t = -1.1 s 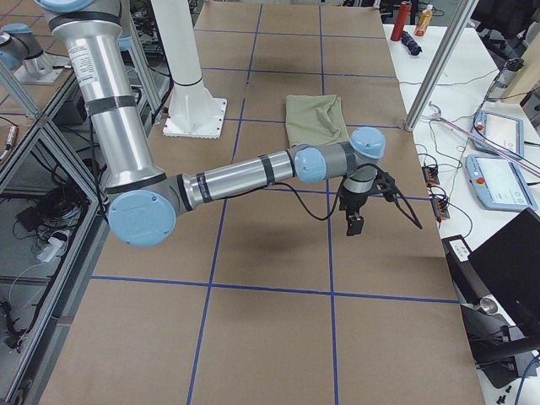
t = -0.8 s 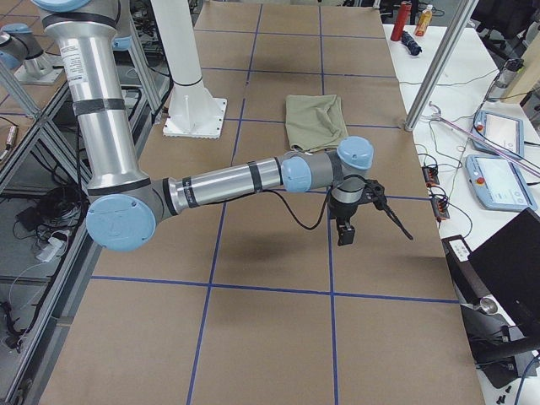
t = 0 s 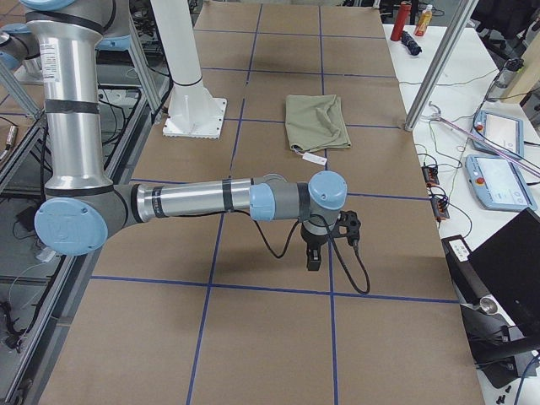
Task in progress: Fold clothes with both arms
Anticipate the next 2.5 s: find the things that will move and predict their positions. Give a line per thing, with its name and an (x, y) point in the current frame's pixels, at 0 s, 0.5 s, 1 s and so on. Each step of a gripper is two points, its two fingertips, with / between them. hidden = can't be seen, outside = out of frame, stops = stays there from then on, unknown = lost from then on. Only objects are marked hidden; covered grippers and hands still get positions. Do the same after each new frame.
robot's right gripper: (309, 238)/(311, 266) (293, 251)/(291, 280) (293, 256)/(291, 285) stops

